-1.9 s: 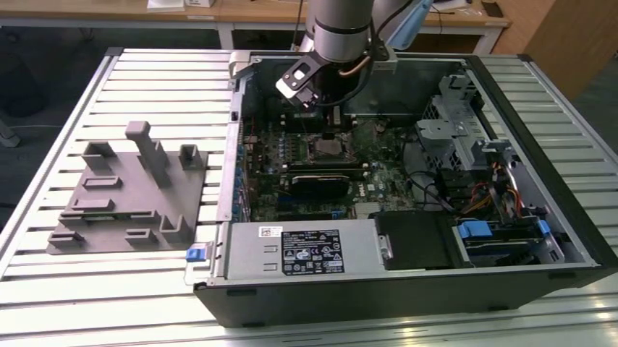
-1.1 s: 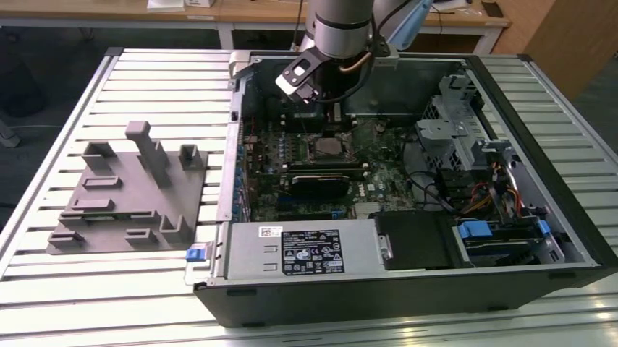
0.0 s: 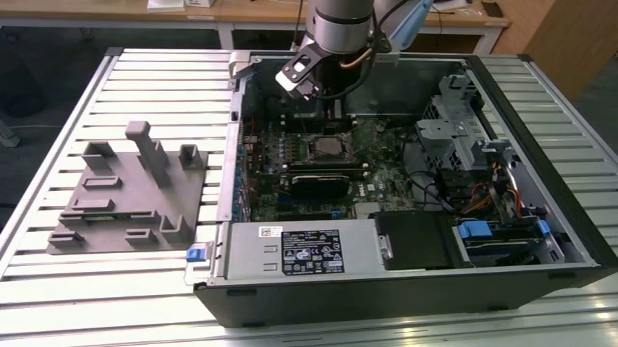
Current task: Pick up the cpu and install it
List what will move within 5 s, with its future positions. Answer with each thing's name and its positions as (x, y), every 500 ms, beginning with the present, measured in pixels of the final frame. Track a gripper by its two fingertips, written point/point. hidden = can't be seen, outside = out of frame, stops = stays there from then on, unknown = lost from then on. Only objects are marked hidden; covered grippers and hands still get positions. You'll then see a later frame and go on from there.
gripper: (328, 138)/(328, 138) (329, 137)/(329, 137) (329, 136)/(329, 135) (329, 134)/(329, 134) (330, 131)/(329, 131) (330, 128)/(330, 127) (331, 123)/(331, 123) (331, 122)/(331, 121) (331, 123)/(331, 122) (334, 123)/(334, 122) (341, 122)/(341, 122)

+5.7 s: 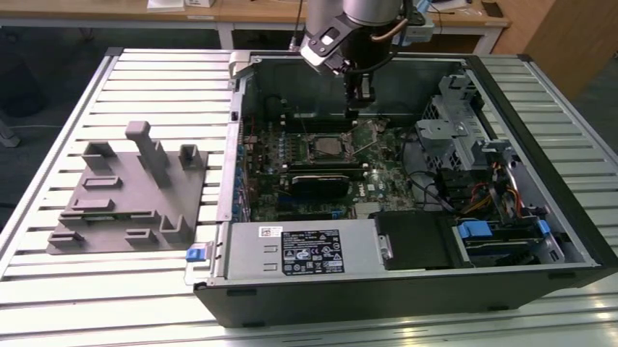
gripper: (350, 123)/(350, 123) (351, 124)/(351, 124) (355, 124)/(355, 124) (359, 125)/(359, 124) (364, 124)/(364, 124) (371, 124)/(371, 124) (374, 124)/(374, 124) stops

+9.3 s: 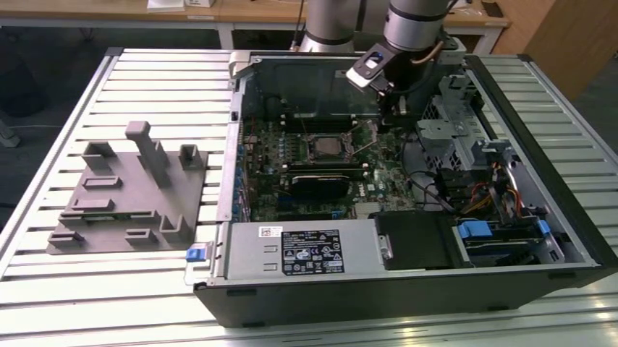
gripper: (381, 135)/(381, 135) (380, 134)/(380, 134) (376, 134)/(375, 134) (373, 135)/(373, 134) (373, 135)/(373, 134) (372, 135)/(372, 134) (371, 135)/(371, 134) (369, 135)/(369, 134) (367, 135)/(367, 134) stops

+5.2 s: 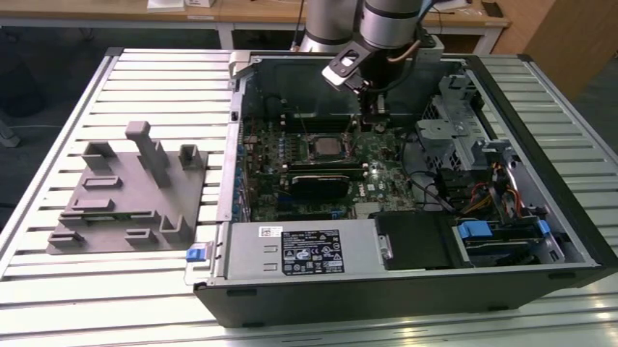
metal CPU socket cover: (351, 132) (350, 132) (350, 132) (349, 132) (348, 132) (347, 131) (344, 134) (338, 138) (333, 142) (328, 146) (328, 146)
gripper: (363, 135)/(363, 135) (363, 135)/(362, 135) (362, 135)/(362, 135) (361, 135)/(361, 135) (360, 135)/(360, 135) (357, 135)/(357, 135) (355, 135)/(355, 135) (353, 135)/(353, 135) (347, 136)/(347, 136) (341, 137)/(341, 137) (341, 138)/(341, 138)

